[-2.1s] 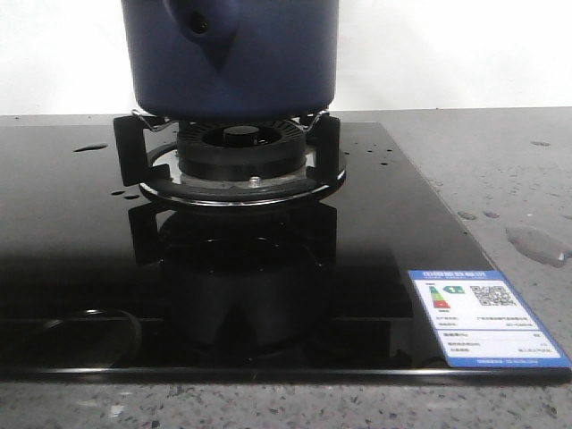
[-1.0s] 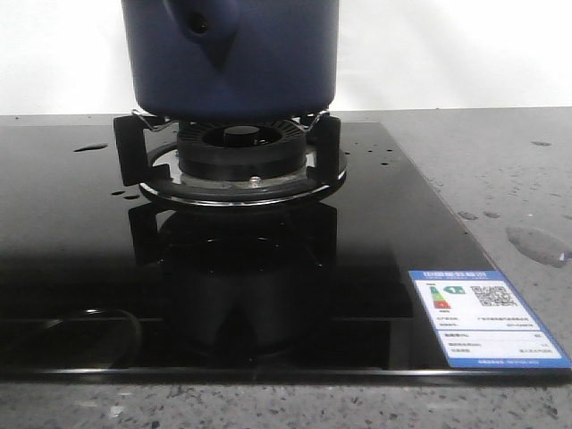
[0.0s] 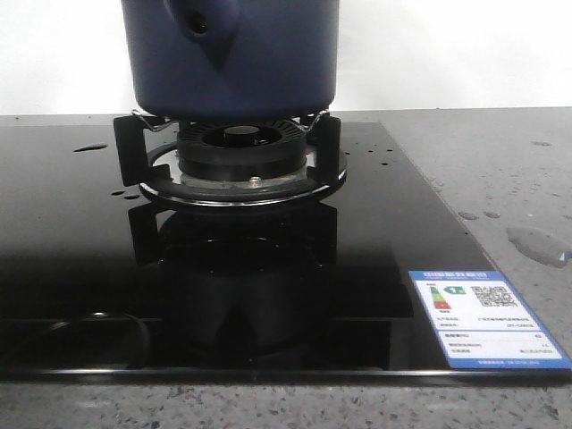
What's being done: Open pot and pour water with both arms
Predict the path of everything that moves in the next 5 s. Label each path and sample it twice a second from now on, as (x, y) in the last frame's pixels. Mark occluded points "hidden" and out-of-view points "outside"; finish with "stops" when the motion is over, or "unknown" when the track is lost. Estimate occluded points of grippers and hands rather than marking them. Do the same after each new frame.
light blue bowl: hidden (493, 7) (532, 29) (551, 137) stops

